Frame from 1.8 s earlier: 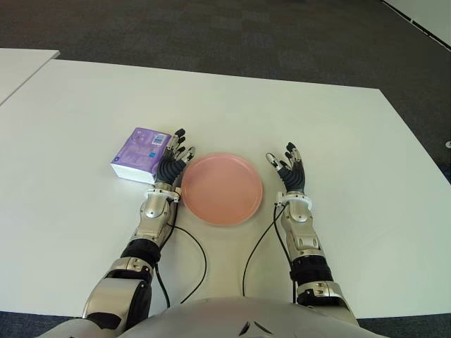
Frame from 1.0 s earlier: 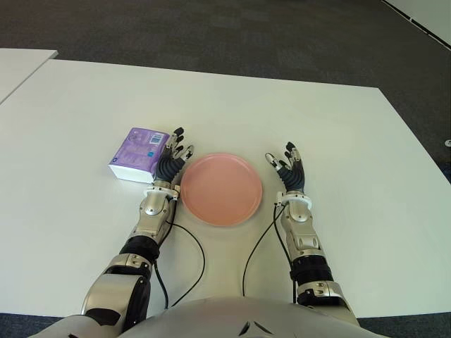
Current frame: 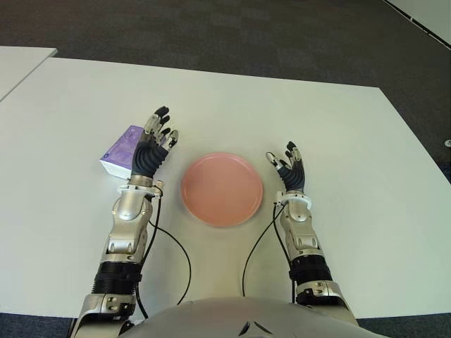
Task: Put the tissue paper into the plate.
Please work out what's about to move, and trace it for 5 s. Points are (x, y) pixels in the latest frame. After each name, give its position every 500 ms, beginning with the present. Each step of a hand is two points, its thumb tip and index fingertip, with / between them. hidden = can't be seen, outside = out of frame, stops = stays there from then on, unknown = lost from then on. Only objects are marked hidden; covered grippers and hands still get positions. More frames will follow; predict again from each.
left robot hand: (175, 132)/(166, 108) (163, 102)/(145, 73) (103, 103)/(106, 52) (61, 81)/(68, 25) (98, 96)/(89, 47) (115, 128)/(109, 88) (126, 148)/(126, 112) (133, 157)/(141, 120) (136, 161)/(148, 123) (139, 164)/(153, 124) (137, 163)/(152, 124)

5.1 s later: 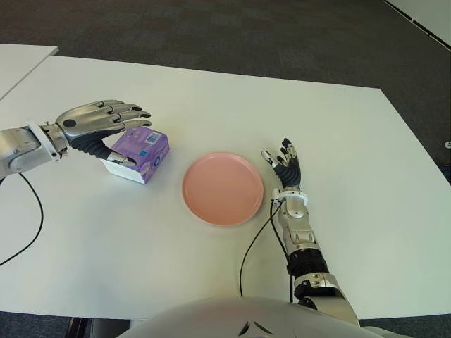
purple tissue pack: (136, 154) (136, 154) (136, 154) (136, 154) (136, 154) (136, 154) (136, 154) (136, 154) (134, 151) (132, 148) (128, 144)
left robot hand: (136, 163)/(151, 124) (133, 166)/(149, 127) (126, 168)/(142, 129) (122, 169)/(137, 131) (127, 172)/(142, 133) (132, 174)/(147, 136) (134, 172)/(149, 134) (137, 175)/(151, 137) (133, 173)/(147, 137) (130, 171)/(143, 136) (124, 167)/(139, 134)

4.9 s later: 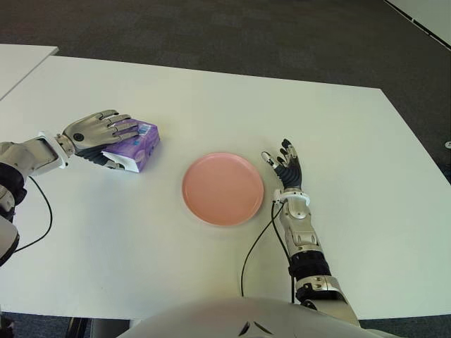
purple tissue pack: (128, 144) (127, 144) (131, 144) (136, 144) (140, 144) (143, 144) (143, 143) (141, 142) (138, 142) (140, 143) (146, 144)
left robot hand: (124, 168)/(139, 134) (122, 167)/(137, 132) (128, 168)/(142, 133) (133, 169)/(147, 134) (139, 170)/(151, 134) (144, 169)/(154, 134) (146, 167)/(152, 132) (145, 164)/(148, 130) (144, 161)/(144, 127) (151, 159)/(145, 126) (160, 157)/(150, 125)

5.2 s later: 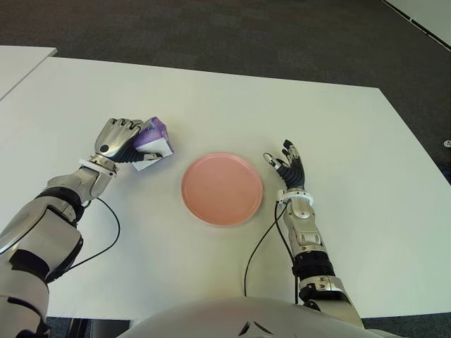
purple tissue pack: (148, 144) (150, 142) (159, 114) (185, 98) (215, 120) (231, 154) (228, 168) (225, 177) stops
left robot hand: (162, 156)/(151, 125) (165, 151)/(154, 123) (175, 127)/(161, 92) (200, 121)/(187, 81) (222, 148)/(220, 106) (235, 179)/(241, 141) (234, 189)/(241, 154) (233, 196)/(240, 161) (227, 199)/(239, 168) (223, 202)/(246, 166) (223, 202)/(249, 163)

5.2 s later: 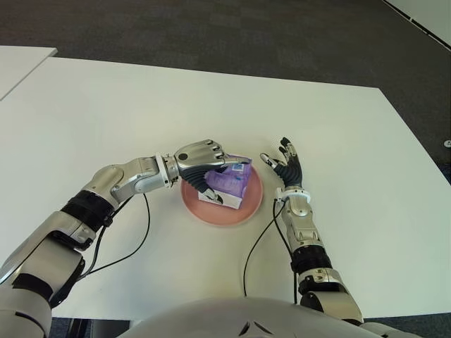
left robot hand: (223, 202)/(249, 163) (224, 196)/(249, 152) (220, 166)/(239, 113) (190, 107)/(202, 60) (175, 97)/(165, 62) (184, 114)/(165, 86) (191, 138)/(172, 116) (192, 148)/(177, 127) (191, 146)/(175, 125) (188, 144)/(172, 123) (185, 143)/(168, 122)

